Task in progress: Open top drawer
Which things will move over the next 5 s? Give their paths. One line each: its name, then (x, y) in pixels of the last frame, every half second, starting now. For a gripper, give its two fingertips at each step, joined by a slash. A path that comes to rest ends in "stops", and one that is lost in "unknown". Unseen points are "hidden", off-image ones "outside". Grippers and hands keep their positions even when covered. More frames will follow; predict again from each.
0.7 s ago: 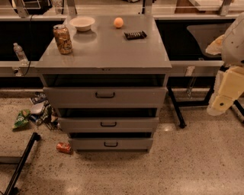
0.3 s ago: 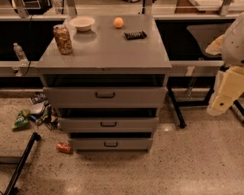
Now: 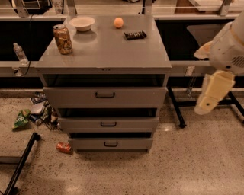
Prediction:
robot gripper: (194, 55)/(198, 112) (174, 63)/(176, 112) (166, 67)/(168, 112) (156, 73)/(157, 116) (146, 79)/(150, 118) (141, 80)/(146, 117) (139, 80)/(144, 115) (139, 79)/(143, 112) (137, 82)/(140, 107) (136, 87)/(138, 103) (136, 91)/(138, 103)

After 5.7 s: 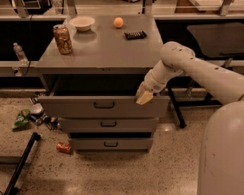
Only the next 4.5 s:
grey drawer with black handle: (105, 90) (105, 90) (105, 90) (105, 90) (105, 93) (104, 99) (103, 105) (103, 110) stops
robot gripper: (136, 97)/(138, 103) (136, 97)/(138, 103) (135, 96)/(139, 109) (136, 91)/(140, 118) (134, 99)/(139, 126) (134, 100)/(140, 125) (134, 102)/(141, 124) (136, 93)/(143, 120) (144, 72)/(148, 110) (149, 62)/(151, 103)

